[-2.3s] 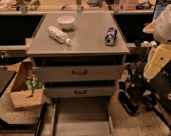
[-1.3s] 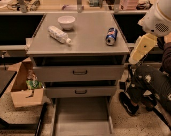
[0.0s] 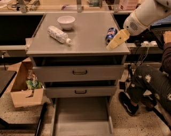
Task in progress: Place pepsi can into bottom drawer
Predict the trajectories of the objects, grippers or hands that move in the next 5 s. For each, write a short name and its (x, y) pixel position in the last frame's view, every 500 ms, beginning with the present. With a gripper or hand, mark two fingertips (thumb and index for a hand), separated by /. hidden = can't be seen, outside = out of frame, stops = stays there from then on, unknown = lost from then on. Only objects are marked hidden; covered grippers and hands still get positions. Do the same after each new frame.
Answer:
blue pepsi can: (111, 36) (111, 36) (111, 36) (111, 36) (110, 36) (108, 37) (107, 28) (103, 27) (100, 26) (96, 30) (92, 41)
robot gripper: (108, 49)/(111, 44) (106, 38)/(111, 34) (104, 34)/(111, 30) (101, 33)/(112, 30) (101, 36)/(113, 33) (102, 38)/(112, 34) (101, 30)/(108, 25) (98, 30)/(104, 24) (94, 30)/(101, 23) (91, 34)/(96, 26) (89, 47)/(91, 35)

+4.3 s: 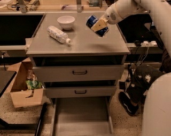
blue pepsi can: (97, 26) (93, 38) (90, 48) (89, 54) (87, 68) (89, 86) (89, 93) (88, 101) (85, 113) (82, 118) (78, 116)
robot gripper: (92, 30)/(98, 23) (90, 43)/(93, 32) (87, 53)/(89, 41) (86, 60)/(87, 47) (84, 74)/(84, 61) (86, 92)/(86, 79) (87, 99)/(86, 87) (86, 107)/(85, 95) (84, 118)/(84, 107) (81, 123)/(81, 112) (77, 122)/(77, 111)
human hand: outside outside outside outside (170, 33)/(168, 31) (170, 33)/(168, 31) (170, 33)/(168, 31) (170, 33)/(168, 31) (169, 32)/(165, 31) (169, 32)/(163, 30) (169, 32)/(162, 30)

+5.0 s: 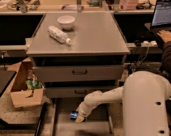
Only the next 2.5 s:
blue pepsi can: (78, 116) (73, 116) (70, 117) (70, 117) stops
robot gripper: (77, 122)/(77, 111) (72, 121)/(72, 111) (69, 122)/(69, 112) (68, 122)/(69, 113) stops

